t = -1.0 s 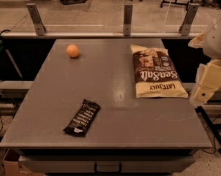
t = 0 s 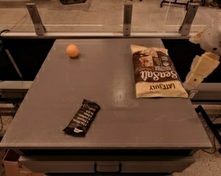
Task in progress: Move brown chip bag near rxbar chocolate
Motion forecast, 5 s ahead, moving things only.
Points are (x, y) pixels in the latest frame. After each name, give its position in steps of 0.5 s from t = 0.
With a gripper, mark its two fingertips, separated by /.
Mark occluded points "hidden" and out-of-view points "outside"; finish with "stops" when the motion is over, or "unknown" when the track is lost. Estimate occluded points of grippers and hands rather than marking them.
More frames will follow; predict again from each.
brown chip bag: (156, 71) (156, 71) (156, 71) (156, 71) (155, 69) (155, 68) (155, 68) (156, 63) (156, 63) (155, 59) (152, 54)
robot gripper: (190, 40)/(186, 88) (181, 43)/(174, 80) (169, 46)/(162, 79) (158, 53)/(154, 78) (154, 55)/(150, 75) (155, 56)/(150, 74) (156, 56)/(150, 74) (154, 58)/(152, 65) (154, 58)/(152, 65) (153, 54)/(152, 60) (151, 49)/(150, 54)

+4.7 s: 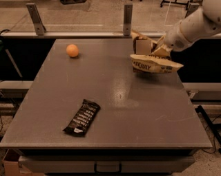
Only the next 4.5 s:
brown chip bag: (153, 55) (152, 53) (145, 58) (135, 65) (129, 71) (124, 77) (119, 86) (119, 90) (119, 92) (120, 93)
robot gripper: (152, 50)/(151, 55) (151, 49)/(150, 53) (144, 51)/(143, 56) (134, 56)/(134, 61) (128, 60)/(129, 65) (124, 65)/(125, 71) (119, 73)/(120, 80) (113, 72)/(120, 90) (122, 54)/(131, 88) (134, 36)/(142, 82)

